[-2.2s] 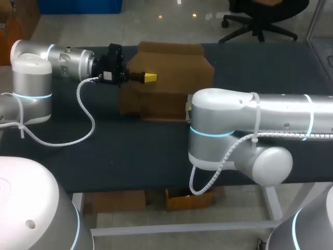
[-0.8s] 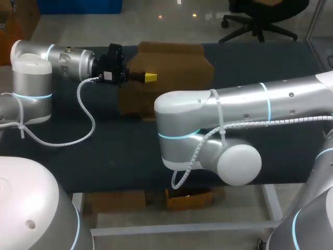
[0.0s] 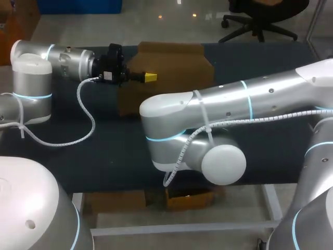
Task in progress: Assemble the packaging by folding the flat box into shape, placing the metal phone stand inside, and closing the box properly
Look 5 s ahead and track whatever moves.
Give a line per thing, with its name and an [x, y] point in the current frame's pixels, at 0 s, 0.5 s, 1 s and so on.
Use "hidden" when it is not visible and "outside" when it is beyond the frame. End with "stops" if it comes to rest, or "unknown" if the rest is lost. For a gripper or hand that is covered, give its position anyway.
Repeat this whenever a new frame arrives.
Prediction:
brown cardboard box: [166, 83] [166, 84] [165, 85] [164, 86] [163, 87] [167, 87] [168, 96] [167, 106] [168, 107] [170, 105] [174, 99]
robot's left gripper: [153, 76] [153, 76] [152, 76] [150, 74] [144, 69] [133, 69] [119, 67] [111, 70] [105, 70] [105, 70] [101, 72]
robot's right gripper: [199, 107] [199, 105] [200, 105] [199, 105] [199, 107] [204, 108] [207, 106] [207, 106] [207, 109] [209, 109] [211, 106]

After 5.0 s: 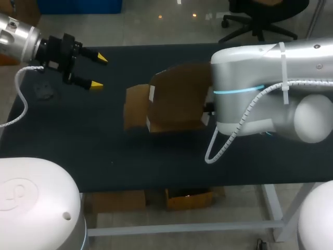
brown cardboard box: [174, 99] [185, 94] [187, 89] [190, 84] [191, 80] [191, 78] [190, 78] [188, 83] [188, 86] [186, 88] [181, 93]
robot's left gripper: [101, 72] [99, 73] [96, 75] [96, 77] [96, 78] [96, 80] stops
robot's right gripper: [211, 106] [215, 106] [221, 103] [223, 103] [223, 103] [224, 103] [222, 106] [226, 109] [226, 112] [225, 111] [220, 117]

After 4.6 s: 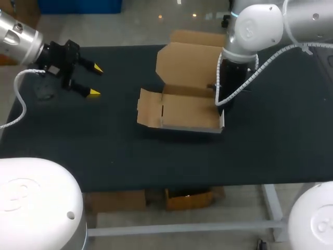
brown cardboard box: [186, 88] [180, 94] [176, 95] [177, 95] [178, 97] [178, 98] [178, 98] [179, 97] stops
robot's right gripper: [224, 113] [219, 117] [214, 118] [215, 117] [216, 118] [215, 120] [215, 120] [215, 120] [217, 118] stops

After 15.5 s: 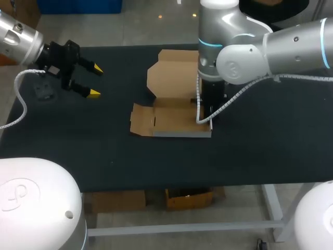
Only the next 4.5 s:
robot's left gripper: [97, 82] [97, 82] [98, 86] [103, 99] [106, 100] [109, 103] [114, 108] [118, 110] [124, 114] [131, 115]

